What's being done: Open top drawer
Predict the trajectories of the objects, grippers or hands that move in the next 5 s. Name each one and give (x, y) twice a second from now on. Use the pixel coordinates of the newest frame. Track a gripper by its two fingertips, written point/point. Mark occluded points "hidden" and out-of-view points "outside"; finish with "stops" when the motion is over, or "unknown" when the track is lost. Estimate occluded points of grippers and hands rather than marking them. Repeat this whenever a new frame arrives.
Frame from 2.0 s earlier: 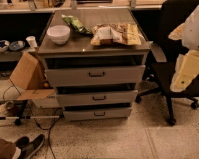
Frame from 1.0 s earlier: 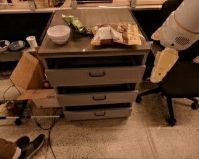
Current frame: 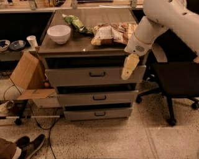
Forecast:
robot gripper with yellow fingers: (124, 78)/(125, 50) (118, 79)/(121, 54) (116, 79)/(119, 55) (114, 82)/(118, 60) (112, 84)/(117, 62) (111, 85)/(115, 64) (109, 85)/(114, 65) (109, 87)/(115, 68) (109, 88)/(116, 70) (109, 88)/(116, 71) (108, 87)/(115, 71)

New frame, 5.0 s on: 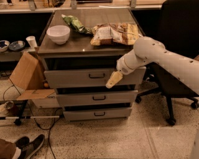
grey drawer with black handle: (95, 72) (95, 73) (95, 74) (95, 75) (95, 77) (95, 79) (95, 79) (96, 80) (96, 82) (96, 85) (96, 87)
robot gripper with yellow fingers: (108, 87)/(115, 71) (107, 87)/(114, 72) (109, 87)/(115, 73) (111, 86)/(116, 75) (114, 86)/(117, 77) (116, 88)/(119, 79) (118, 95)/(125, 78) (122, 101)/(128, 82) (127, 103)/(131, 87) (132, 103)/(134, 90) (136, 107)/(138, 88)

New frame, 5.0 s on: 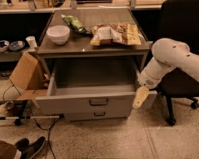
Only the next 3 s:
grey drawer with black handle: (96, 87) (96, 87) (96, 87) (97, 91) (97, 93) (97, 95) (97, 96)
robot gripper with yellow fingers: (136, 107)/(138, 88) (139, 111)/(140, 88) (142, 114)/(141, 91) (142, 112)/(140, 99) (144, 113)/(140, 99) (147, 115)/(141, 95) (150, 117)/(142, 91)

